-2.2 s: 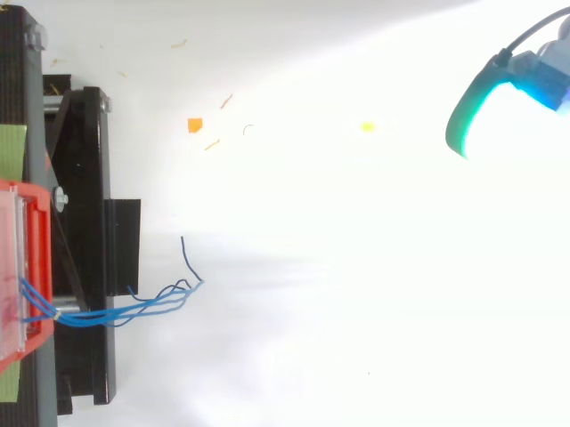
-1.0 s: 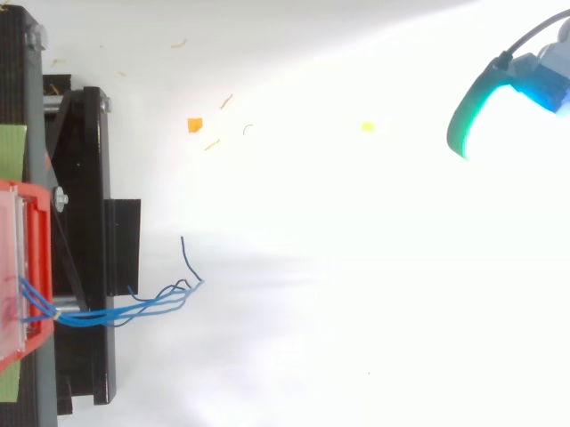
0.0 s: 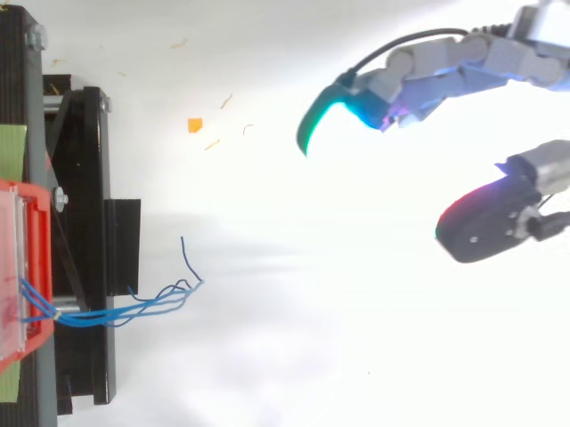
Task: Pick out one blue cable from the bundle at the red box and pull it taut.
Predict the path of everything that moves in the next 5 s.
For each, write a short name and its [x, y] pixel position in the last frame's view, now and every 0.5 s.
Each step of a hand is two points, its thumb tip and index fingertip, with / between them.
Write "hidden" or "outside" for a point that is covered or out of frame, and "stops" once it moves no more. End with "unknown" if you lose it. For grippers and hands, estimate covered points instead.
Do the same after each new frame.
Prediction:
single blue cable: [132, 307] [132, 307] [132, 307] [132, 307] [132, 307] [132, 307] [132, 307] [132, 307] [132, 307] [137, 314] [142, 321]
tied blue cable bundle: [103, 315] [103, 315] [103, 315] [103, 315] [103, 315] [103, 315] [103, 315] [104, 315] [105, 315] [109, 323] [112, 331]
robot hand with glowing fingertips: [436, 232]/[318, 164] [376, 244]/[272, 166] [344, 273]/[244, 173] [243, 297]/[170, 214] [177, 321]/[116, 245] [159, 346]/[97, 272] [149, 364]/[89, 299] [147, 361]/[94, 318] [144, 362]/[99, 331] [133, 363]/[97, 343] [121, 364]/[95, 354]

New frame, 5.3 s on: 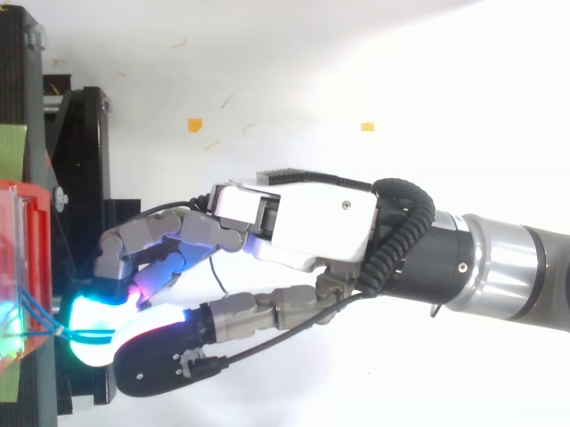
single blue cable: [145, 326] [146, 329] [150, 337] [154, 338] [161, 337] [161, 336] [159, 336] [160, 336] stops
tied blue cable bundle: [114, 335] [116, 341] [127, 346] [134, 350] [142, 352] [143, 353] [138, 357] [136, 362] [136, 367] [136, 371] [129, 375]
robot hand with glowing fingertips: [114, 365]/[94, 361] [110, 358]/[99, 368] [118, 367]/[109, 374] [123, 387]/[119, 376] [131, 406]/[133, 379] [151, 423]/[141, 380] [134, 404]/[128, 378] [138, 405]/[129, 379] [150, 415]/[135, 380] [162, 425]/[141, 381] [138, 418]/[128, 385]

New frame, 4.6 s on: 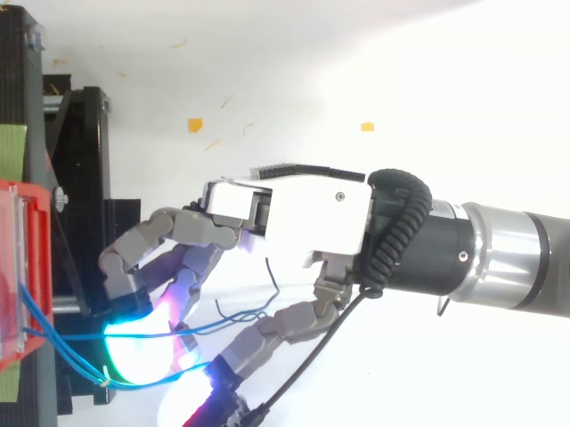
single blue cable: [166, 334] [164, 338] [169, 337] [168, 336] [163, 333] [160, 335] [161, 341] [161, 347] [161, 351] [162, 343] [167, 337]
tied blue cable bundle: [136, 372] [127, 376] [122, 377] [116, 378] [113, 378] [111, 378] [108, 377] [105, 377] [103, 376] [100, 372] [98, 368]
robot hand with glowing fingertips: [164, 425]/[142, 381] [131, 416]/[124, 386] [116, 398]/[118, 387] [117, 398]/[117, 384] [103, 364]/[116, 381] [97, 365]/[111, 383] [103, 376]/[110, 386] [110, 387]/[109, 388] [116, 393]/[111, 388] [120, 381]/[121, 378] [131, 371]/[137, 369]

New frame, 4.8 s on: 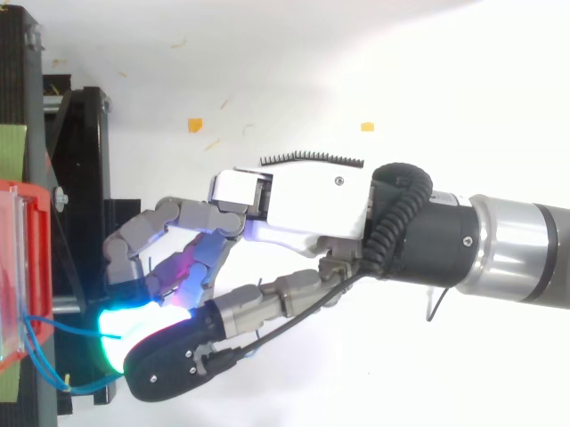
single blue cable: [163, 339] [172, 334] [181, 330] [190, 326] [197, 327] [195, 328] [196, 329] [199, 331] [195, 331] stops
tied blue cable bundle: [99, 370] [98, 365] [96, 361] stops
robot hand with glowing fingertips: [122, 374]/[127, 372] [145, 368]/[150, 366] [168, 362]/[174, 360] [191, 356]/[197, 354] [189, 358]/[194, 357] stops

